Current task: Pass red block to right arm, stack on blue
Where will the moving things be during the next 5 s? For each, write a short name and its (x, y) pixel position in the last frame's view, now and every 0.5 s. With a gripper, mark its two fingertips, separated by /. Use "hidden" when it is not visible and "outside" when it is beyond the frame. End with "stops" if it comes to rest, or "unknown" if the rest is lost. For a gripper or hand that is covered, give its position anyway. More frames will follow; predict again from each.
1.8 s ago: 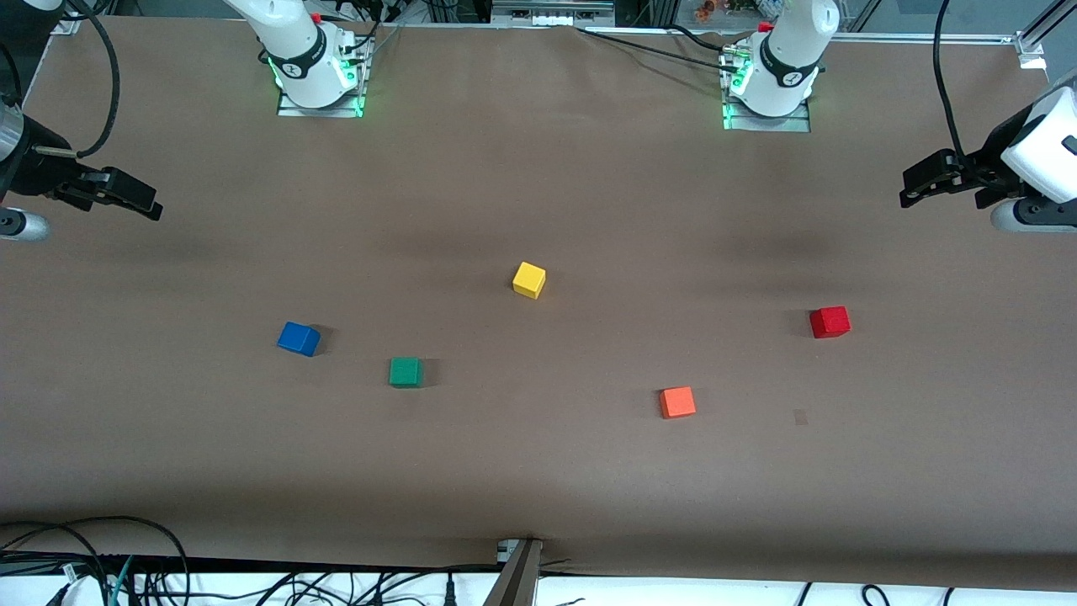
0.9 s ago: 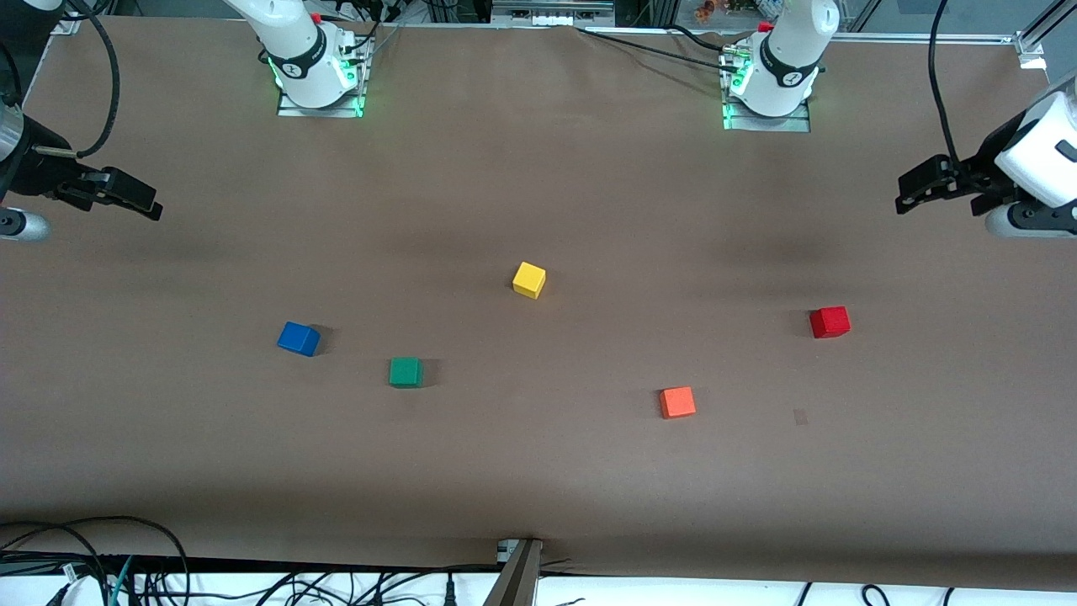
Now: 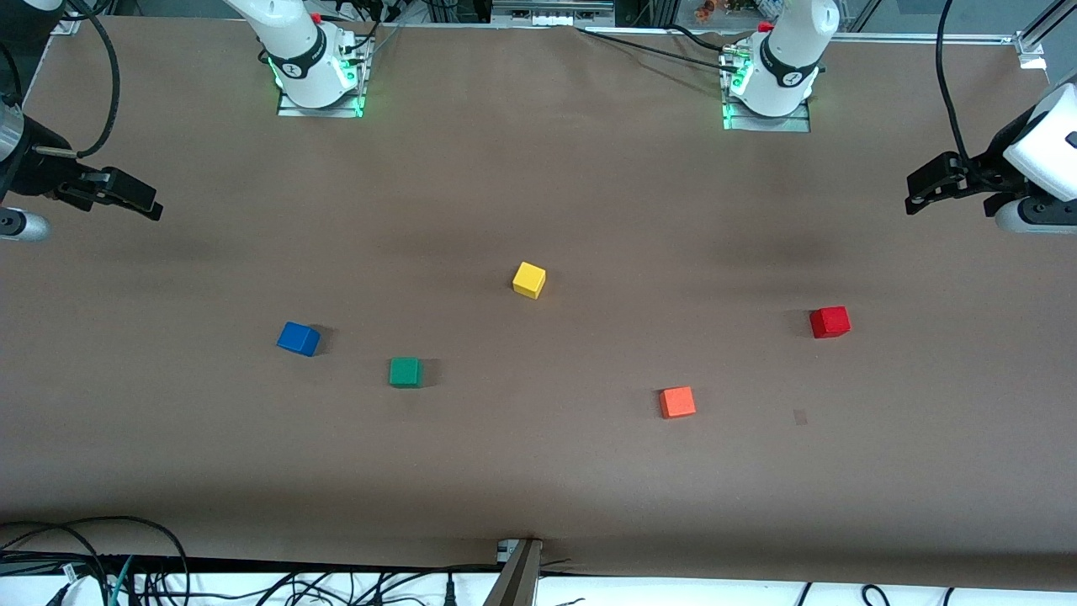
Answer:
red block: (830, 322) (830, 322) (830, 322) (830, 322) (829, 321) (825, 319) (822, 318) (798, 314) (716, 303) (635, 293) (558, 284)
robot's left gripper: (909, 206)/(982, 208) (872, 251)/(933, 250) (837, 288)/(888, 284) (816, 317)/(862, 312) (809, 326)/(852, 322) (813, 325)/(846, 322) (821, 320)/(847, 319) (800, 314)/(828, 319) (718, 292)/(744, 304) (631, 277)/(651, 301) (560, 278)/(568, 310)
robot's right gripper: (94, 205)/(156, 214) (94, 205)/(156, 214) (94, 205)/(156, 214) (94, 205)/(157, 214) (94, 205)/(157, 214) (94, 205)/(157, 214) (96, 206)/(158, 214) (97, 206)/(159, 214) (97, 205)/(159, 214) (143, 207)/(197, 212) (232, 214)/(262, 215)

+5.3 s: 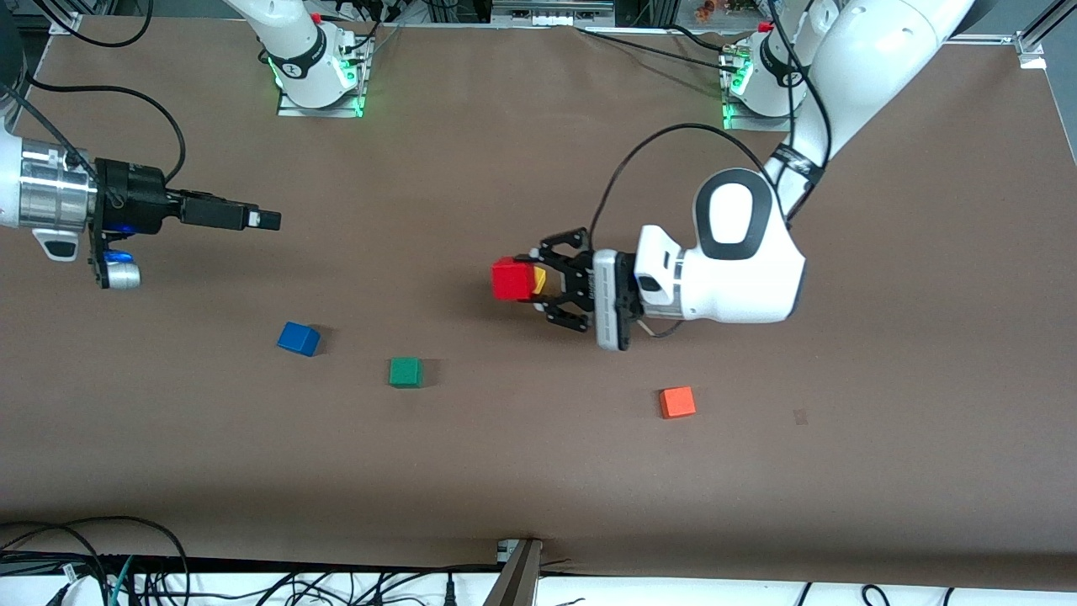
red block: (513, 279) (450, 257) (414, 242) (411, 242) (409, 242) (406, 243) (395, 250) (367, 268) (317, 301) (285, 326) (286, 336)
robot's left gripper: (514, 259)/(517, 294) (455, 238)/(452, 276) (419, 223)/(417, 261) (416, 224)/(414, 262) (414, 222)/(412, 260) (414, 223)/(412, 261) (435, 231)/(436, 295) (531, 282)/(530, 346) (671, 316)/(670, 379) (814, 312)/(820, 371) (909, 269)/(944, 327)
robot's right gripper: (261, 214)/(281, 223) (322, 249)/(323, 271) (409, 247)/(408, 263) (415, 237)/(414, 246) (421, 239)/(419, 245) (421, 240)/(419, 245) (408, 246)/(406, 251) (373, 268)/(382, 273) (304, 299)/(328, 300) (270, 339)/(299, 335) (275, 348)/(302, 343)

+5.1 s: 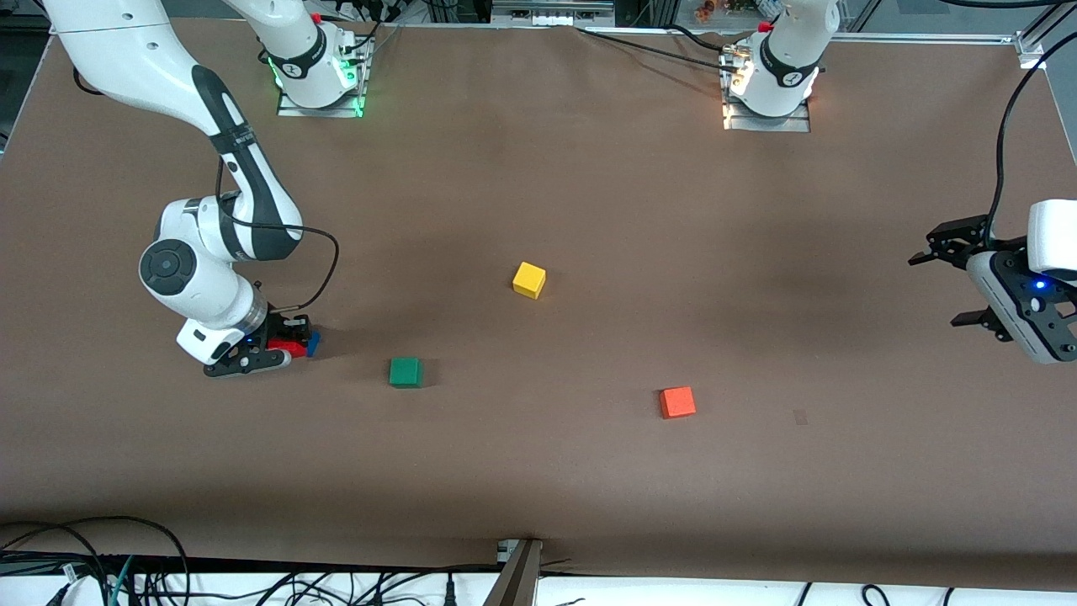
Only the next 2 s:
robot's left gripper: (916, 261)/(955, 317) (919, 242)/(973, 289) (918, 231)/(976, 276) (883, 197)/(952, 234) (880, 195)/(954, 215)
robot's right gripper: (275, 348)/(302, 343) (273, 341)/(303, 336) (255, 347)/(303, 339) (200, 326)/(256, 319) (83, 294)/(154, 293)

